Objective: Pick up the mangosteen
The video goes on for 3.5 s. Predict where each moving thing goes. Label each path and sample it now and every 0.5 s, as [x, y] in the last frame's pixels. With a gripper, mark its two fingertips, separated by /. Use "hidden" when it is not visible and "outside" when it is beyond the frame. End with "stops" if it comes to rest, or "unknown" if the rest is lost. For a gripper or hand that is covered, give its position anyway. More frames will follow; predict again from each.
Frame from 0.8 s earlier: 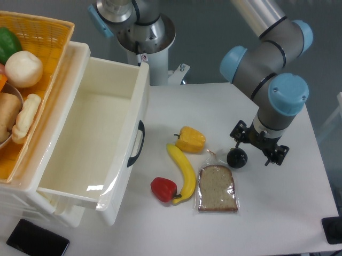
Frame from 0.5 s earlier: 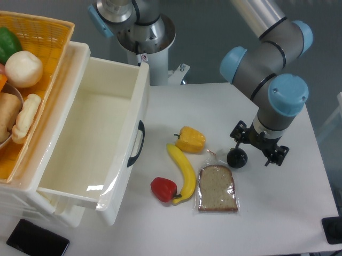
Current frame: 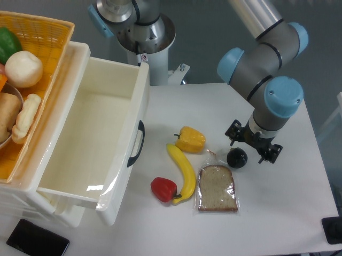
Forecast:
dark mangosteen: [237, 158] [237, 158] [237, 158] [237, 158] [237, 158] [243, 159] [251, 165] [258, 172]
gripper: [261, 159]/[234, 143] [253, 157]/[228, 141] [254, 160]/[230, 145] [252, 162]/[228, 148] [245, 163]/[228, 153] [245, 161]/[238, 156] [253, 168]/[247, 165] [264, 176]/[257, 171]

